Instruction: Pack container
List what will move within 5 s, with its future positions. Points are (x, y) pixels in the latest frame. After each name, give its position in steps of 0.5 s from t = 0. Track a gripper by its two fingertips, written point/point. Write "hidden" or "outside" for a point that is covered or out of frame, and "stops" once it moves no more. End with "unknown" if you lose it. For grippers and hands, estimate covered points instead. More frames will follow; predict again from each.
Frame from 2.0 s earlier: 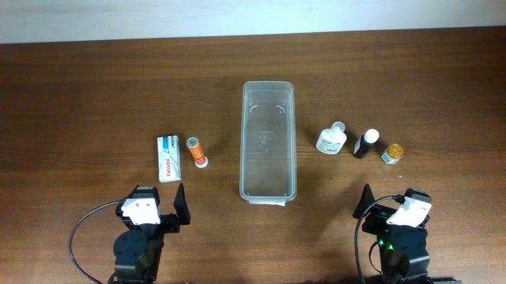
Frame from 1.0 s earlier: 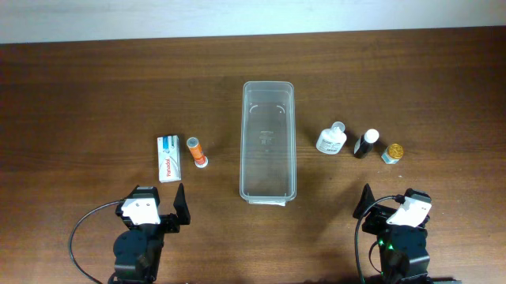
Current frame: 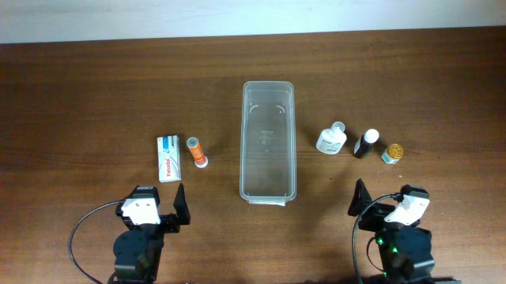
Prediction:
white squeeze bottle: (331, 139) (331, 139) (331, 139) (331, 139) (331, 139) (331, 139) (332, 138) (319, 132) (284, 119) (273, 112) (272, 105)
robot's right gripper: (360, 182)/(397, 188) (363, 152)/(408, 155) (324, 113)/(362, 119) (321, 125)/(346, 132) (324, 122)/(348, 130) (330, 127)/(340, 130) (332, 128)/(338, 130) (337, 117)/(343, 119) (291, 106)/(298, 106) (271, 98)/(277, 98) (270, 94)/(275, 95)

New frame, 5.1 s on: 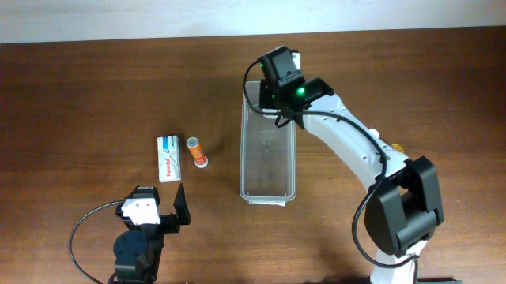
dark bottle with white cap: (366, 144) hidden hidden hidden (366, 144) (366, 144) (366, 144) (355, 143) hidden hidden hidden
robot's right gripper: (274, 91)/(279, 91) (274, 85)/(280, 85) (262, 81)/(288, 83) (299, 91)/(335, 95) (367, 120)/(395, 130) (363, 133)/(380, 139) (365, 133)/(377, 137) (366, 137)/(371, 139) (306, 103)/(312, 103) (268, 102)/(274, 101) (256, 99)/(261, 96)

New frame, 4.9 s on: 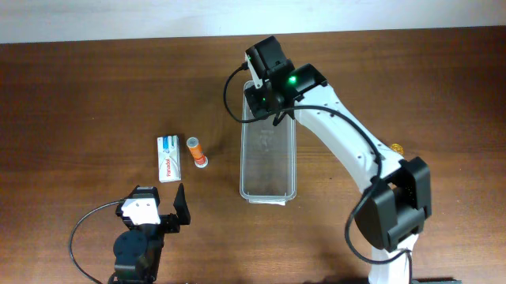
robot's right gripper: (258, 99)/(263, 97) (254, 100)/(258, 97) (252, 107)/(266, 100) (290, 110)/(314, 104) (383, 129)/(412, 139) (386, 141)/(406, 151) (379, 145)/(401, 155) (381, 146)/(403, 156) (384, 148)/(398, 155) (379, 150)/(392, 156) (368, 126)/(395, 135)

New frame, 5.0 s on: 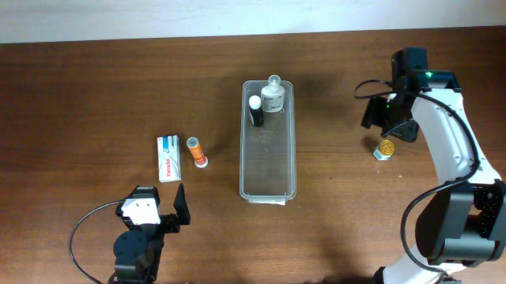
small jar with gold lid: (384, 150) (384, 150) (384, 150) (381, 146) (377, 141) (374, 137) (306, 128) hidden hidden hidden (282, 137)
robot's right gripper: (368, 126)/(395, 135) (379, 141)/(403, 151) (376, 138)/(396, 148) (376, 144)/(388, 149) (378, 149)/(386, 152) (370, 130)/(378, 133) (292, 125)/(302, 124) (267, 126)/(276, 124) (268, 127)/(276, 126) (266, 121)/(281, 119) (269, 119)/(286, 116)

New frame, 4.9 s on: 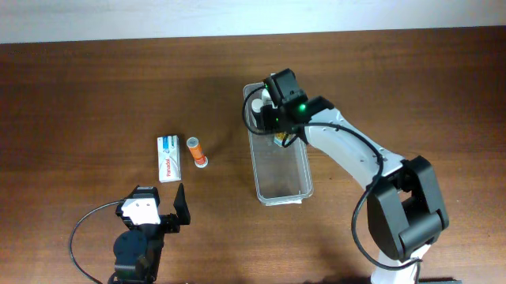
small jar with gold lid: (282, 137) (283, 137) (283, 137) (283, 137) hidden hidden hidden hidden hidden hidden (285, 119)
robot's right gripper: (267, 119)/(284, 117) (309, 117)/(336, 117) (323, 129)/(326, 129) (292, 152)/(292, 152) (285, 152)/(286, 152) (280, 141)/(280, 141) (279, 141)/(279, 141) (283, 145)/(283, 145) (290, 133)/(290, 133) (291, 137)/(292, 137) (312, 131)/(315, 130)

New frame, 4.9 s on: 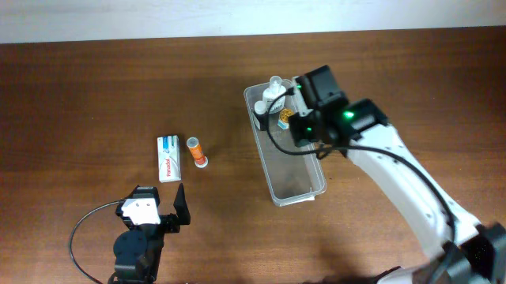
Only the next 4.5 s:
clear plastic container: (285, 142) (281, 142) (278, 142) (274, 142) stops
robot's left gripper: (141, 188)/(181, 186) (141, 188)/(181, 186) (141, 188)/(181, 186) (141, 188)/(181, 186) (134, 189)/(174, 185) (124, 177)/(167, 173) (114, 146)/(161, 143) (154, 108)/(194, 110) (168, 133)/(198, 133) (184, 142)/(208, 144)
robot's right gripper: (301, 127)/(307, 126) (323, 159)/(323, 159) (310, 164)/(310, 164) (305, 163)/(305, 163) (359, 114)/(393, 121) (391, 131)/(440, 134) stops

